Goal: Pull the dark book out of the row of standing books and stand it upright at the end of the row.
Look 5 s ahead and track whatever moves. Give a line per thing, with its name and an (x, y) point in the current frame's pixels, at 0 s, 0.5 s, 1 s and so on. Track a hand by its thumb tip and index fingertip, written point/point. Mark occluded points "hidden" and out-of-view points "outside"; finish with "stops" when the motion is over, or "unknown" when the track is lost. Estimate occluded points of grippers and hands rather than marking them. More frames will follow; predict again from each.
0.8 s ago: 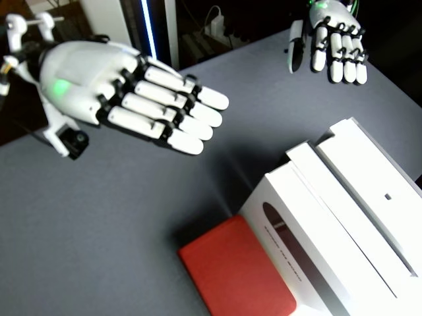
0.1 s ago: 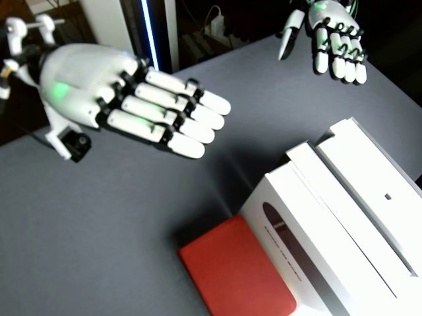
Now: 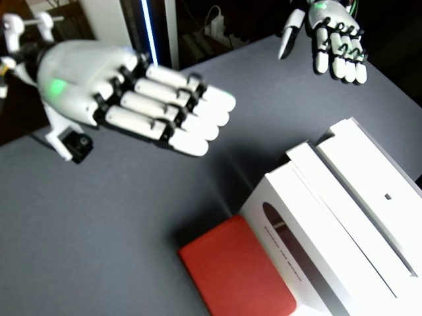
dark hardcover book: (327, 223) (327, 223) (327, 223) (327, 220) (315, 202) (299, 186) (281, 171) (272, 167) (268, 173) (264, 180) (262, 186)
left robot hand: (183, 84)/(233, 103) (228, 99)/(289, 117) (264, 116)/(312, 145) (277, 114)/(315, 151) (266, 96)/(320, 123) (235, 79)/(288, 110) (201, 63)/(246, 102) (186, 59)/(225, 103) (185, 61)/(221, 106) (183, 48)/(222, 85) (179, 30)/(225, 56)
right robot hand: (280, 58)/(322, 72) (279, 58)/(318, 76) (282, 61)/(320, 75) (283, 61)/(323, 77) (281, 58)/(325, 75) (282, 57)/(326, 75) (283, 57)/(328, 76) (283, 57)/(329, 76) stops

